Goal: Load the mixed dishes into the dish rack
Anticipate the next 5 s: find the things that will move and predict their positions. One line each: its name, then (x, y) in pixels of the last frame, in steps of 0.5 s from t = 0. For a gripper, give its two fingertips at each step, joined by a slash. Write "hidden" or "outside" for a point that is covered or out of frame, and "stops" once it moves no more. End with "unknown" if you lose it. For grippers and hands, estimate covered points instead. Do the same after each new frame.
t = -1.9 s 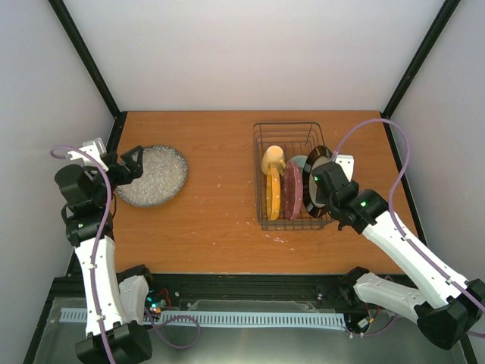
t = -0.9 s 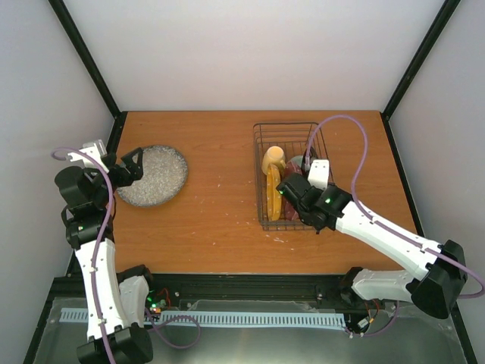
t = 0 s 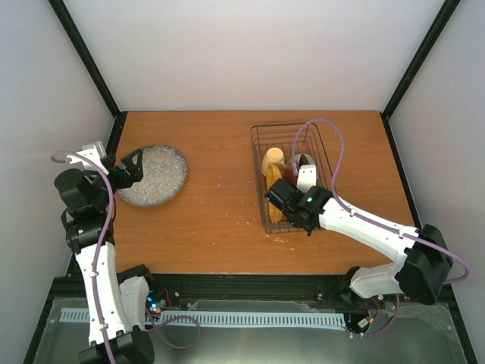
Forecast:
yellow plate: (274, 193) (275, 193) (275, 193) (276, 194) (281, 196) (284, 197) stops
robot's left gripper: (114, 156)/(140, 151) (113, 156)/(139, 151) (112, 158)/(137, 151) (116, 170)/(138, 158) (117, 180)/(137, 165) (116, 188)/(134, 171) (114, 204)/(124, 183) (113, 204)/(119, 187) (115, 209)/(120, 193) (117, 209)/(121, 194) (126, 194)/(130, 181)
robot's right gripper: (314, 191)/(316, 191) (307, 204)/(322, 202) (311, 191)/(330, 190) (314, 187)/(337, 187) (320, 174)/(346, 177) (319, 166)/(345, 169) (311, 160)/(337, 163) (296, 153)/(321, 154) (284, 150)/(309, 149) (283, 145)/(307, 143) (281, 141)/(306, 140)

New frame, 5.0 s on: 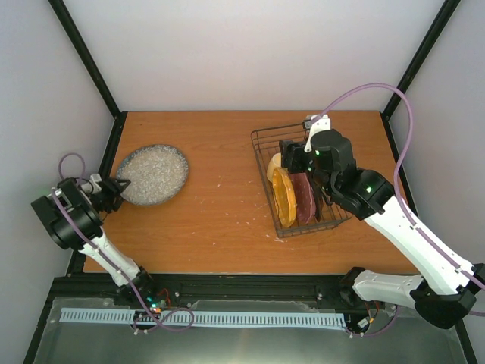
speckled gray plate: (152, 174) (158, 171) (161, 170) (169, 169) (179, 150) (180, 138) (183, 139) (191, 138) (191, 149) (196, 155) (252, 135)
robot's left gripper: (126, 195)/(130, 182) (131, 188)/(132, 187) (134, 187)/(135, 186) (141, 186)/(141, 185) (146, 165)/(146, 165) (142, 149)/(142, 148) (143, 149)/(143, 148) (154, 150)/(154, 149) (157, 150)/(158, 148) (142, 147)/(155, 139) (116, 144)/(139, 136)
robot's right gripper: (281, 141)/(306, 140) (279, 139)/(304, 138) (273, 142)/(297, 140) (246, 150)/(265, 145) (225, 157)/(246, 151) (224, 152)/(243, 150) (212, 158)/(225, 157) (211, 145)/(214, 146) (215, 147)/(216, 147) (215, 161)/(217, 162) (258, 138)/(260, 138)

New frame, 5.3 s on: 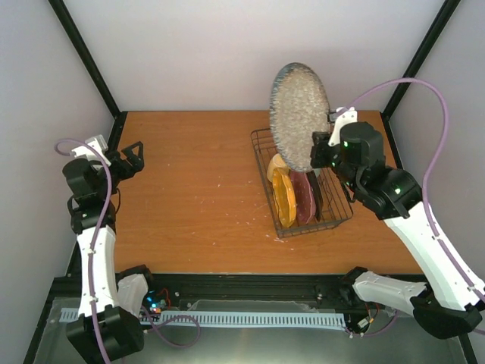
speckled gray plate: (300, 118) (345, 124) (337, 159) (332, 173) (326, 178) (322, 180) (317, 178) (301, 174) stops
black-rimmed plate: (311, 189) (311, 189) (311, 189) (311, 189) (311, 189) (310, 189) (305, 187) (291, 184) (288, 184) (284, 184) (283, 184)
wire dish rack: (299, 178) (299, 178) (299, 178) (299, 178) (299, 178) (298, 179) (295, 176) (283, 173) stops
yellow plate: (284, 197) (284, 197) (284, 197) (284, 197) (284, 197) (282, 198) (278, 195) (266, 189) (263, 189) stops
pink plate: (302, 194) (302, 194) (302, 194) (302, 194) (302, 194) (301, 195) (297, 193) (283, 187) (279, 187) (272, 188) (271, 188)
pale yellow mug: (278, 167) (278, 167) (278, 167) (278, 167) (278, 167) (277, 170) (274, 166) (264, 162) stops
pale green bowl: (305, 166) (305, 166) (305, 166) (304, 166) (303, 166) (299, 163) (296, 160) (286, 156) stops
robot's left gripper: (119, 152)/(141, 143) (121, 157)/(143, 149) (121, 160)/(144, 151) (121, 161)/(144, 153) stops
robot's right gripper: (315, 134)/(319, 133) (355, 143)/(360, 143) (347, 173)/(351, 173) (341, 183)/(345, 183) (335, 184)/(339, 184) (332, 188)/(336, 187) (324, 185)/(328, 185) (306, 183)/(309, 182) (293, 188)/(305, 187) (294, 187)/(313, 186) (298, 185)/(317, 184)

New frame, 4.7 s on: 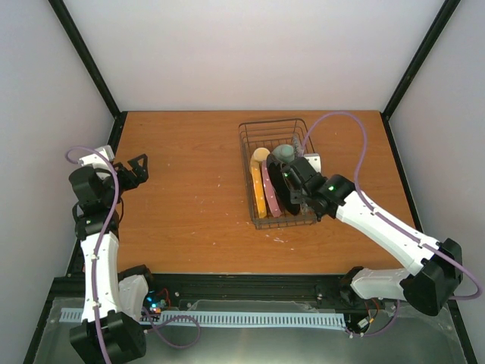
speckled gray plate: (302, 175) (302, 174) (307, 174) (309, 174) (309, 174) (310, 174) (310, 174) (312, 173) (322, 169) (326, 168) (327, 168)
black-rimmed plate: (283, 184) (283, 184) (284, 184) (284, 184) (284, 184) (284, 184) (284, 184) (289, 184) (303, 181) stops
wire dish rack: (282, 173) (282, 173) (282, 173) (282, 173) (282, 173) (282, 173) (282, 173) (283, 173) (291, 173) stops
yellow plate: (258, 190) (260, 190) (260, 190) (260, 190) (260, 190) (260, 190) (260, 190) (266, 190) (279, 193) stops
pink plate: (271, 188) (271, 188) (271, 188) (271, 188) (271, 188) (271, 188) (271, 188) (278, 188) (292, 189) stops
pale yellow mug: (260, 162) (260, 162) (260, 162) (260, 162) (260, 162) (260, 162) hidden (261, 162) (267, 164) stops
robot's right gripper: (297, 186)/(316, 185) (300, 184)/(319, 184) (316, 179)/(339, 181) (318, 175)/(344, 178) (323, 157)/(348, 159) (272, 169)/(273, 168) (250, 179)/(251, 179) (258, 184)/(259, 184) (274, 176)/(280, 176) (274, 172)/(285, 171) (279, 173)/(288, 171)

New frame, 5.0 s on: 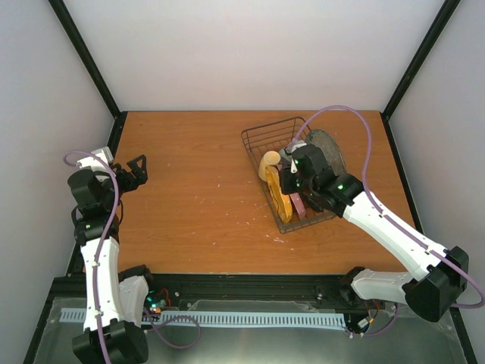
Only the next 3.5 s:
black-rimmed plate: (302, 183) (301, 183) (301, 183) (305, 180) (315, 176) stops
yellow plate: (278, 194) (278, 194) (278, 194) (283, 193) (291, 191) stops
pink plate: (292, 191) (291, 191) (291, 191) (296, 189) (307, 186) (312, 184) stops
robot's right gripper: (280, 173)/(288, 172) (294, 183)/(297, 183) (294, 184)/(297, 183) (294, 180)/(297, 179) (321, 168)/(325, 168) (331, 173)/(345, 173) (339, 164)/(357, 166) (332, 160)/(355, 163)

